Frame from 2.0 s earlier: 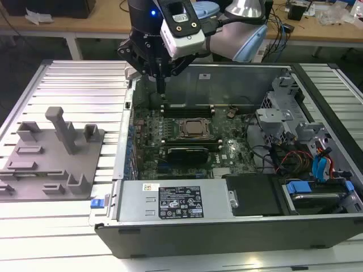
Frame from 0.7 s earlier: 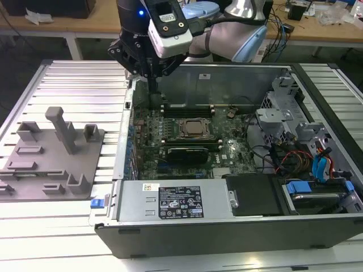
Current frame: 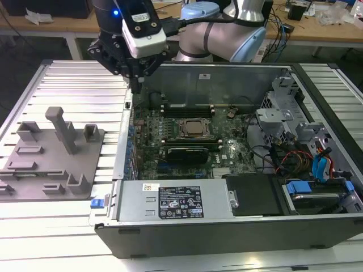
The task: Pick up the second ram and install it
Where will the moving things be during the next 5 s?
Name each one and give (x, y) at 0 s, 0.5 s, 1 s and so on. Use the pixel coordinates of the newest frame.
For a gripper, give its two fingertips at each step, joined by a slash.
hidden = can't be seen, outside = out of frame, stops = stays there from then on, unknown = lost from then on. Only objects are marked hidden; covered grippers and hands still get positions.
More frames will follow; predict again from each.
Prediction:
gripper: (134, 99)/(134, 99) (123, 99)/(123, 99) (111, 99)/(111, 99) (97, 100)/(97, 100) (77, 101)/(77, 101) (59, 101)/(59, 101) (42, 102)/(42, 102) (18, 103)/(18, 103) (10, 103)/(10, 103) (1, 110)/(1, 110) outside

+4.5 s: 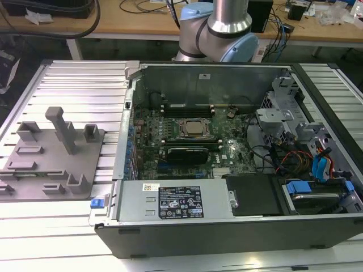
gripper: (1, 110)/(1, 110) outside outside outside outside outside outside outside outside stops

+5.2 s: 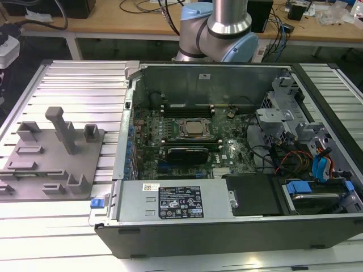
gripper: outside outside outside outside outside outside outside (2, 146)/(2, 146) (3, 150)/(3, 150) (4, 158)/(4, 158) (5, 163)/(5, 163)

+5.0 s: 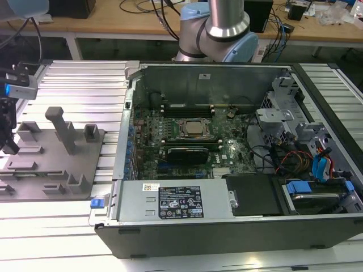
gripper: (5, 163)/(5, 163) (7, 165)/(7, 165) (10, 170)/(10, 170) (12, 174)/(12, 174) (15, 177)/(15, 177) (18, 179)/(18, 179) (20, 175)/(16, 183) (22, 177)/(18, 187) stops

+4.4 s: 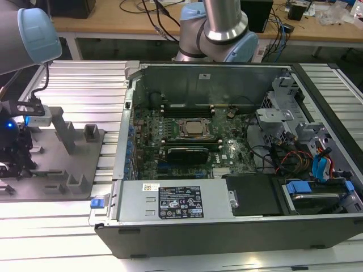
green RAM stick: (30, 173) (30, 173) (30, 173) (30, 172) (30, 172) (29, 171) (28, 171) (28, 170) (23, 164) (16, 155) (8, 144)
gripper: (22, 180)/(20, 186) (22, 179)/(20, 186) (21, 181)/(20, 184) (21, 182)/(21, 182) (21, 182)/(21, 182) (21, 182)/(21, 182) (21, 182)/(21, 182) (20, 181)/(20, 181) (15, 175)/(15, 175) (6, 164)/(6, 164) outside

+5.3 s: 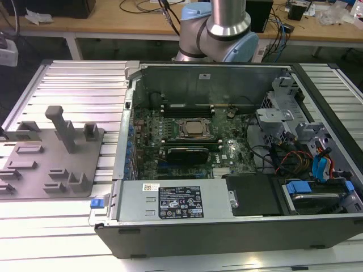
green RAM stick: (2, 137) (1, 116) (0, 101) (0, 97) (2, 97) (10, 97) (29, 97) (55, 97) (83, 97) (113, 97) (132, 97)
gripper: outside outside outside outside outside outside (24, 102)/(24, 102) (47, 102)/(47, 102) (77, 102)/(77, 102) (107, 101)/(107, 101) (131, 101)/(131, 101)

